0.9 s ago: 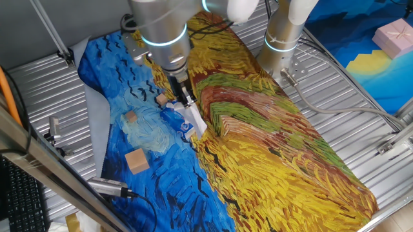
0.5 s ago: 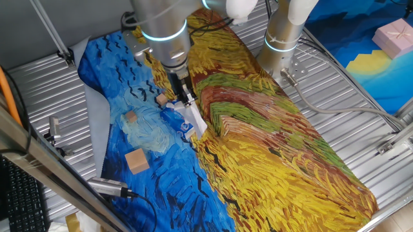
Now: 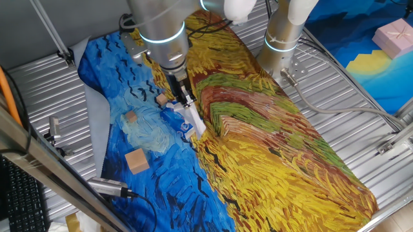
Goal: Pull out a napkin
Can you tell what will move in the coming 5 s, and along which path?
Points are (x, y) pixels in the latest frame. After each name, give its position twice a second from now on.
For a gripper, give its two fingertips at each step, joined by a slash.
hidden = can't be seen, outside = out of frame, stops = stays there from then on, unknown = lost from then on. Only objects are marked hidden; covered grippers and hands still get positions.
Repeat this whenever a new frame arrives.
white paper napkin: (192, 117) (193, 118) (195, 124) (196, 134) (192, 145) (184, 154) (177, 159) (171, 161) (171, 162) (170, 162) (169, 165)
gripper: (187, 106)/(187, 106) (187, 106)/(187, 106) (190, 116)/(190, 116) (191, 125)/(191, 125) (185, 136)/(185, 136) (178, 144)/(178, 144) (168, 150)/(168, 150) (161, 151)/(161, 151) stops

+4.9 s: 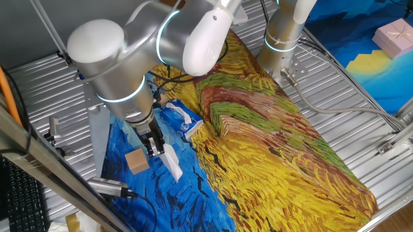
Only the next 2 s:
white paper napkin: (170, 162) (163, 176) (156, 178) stops

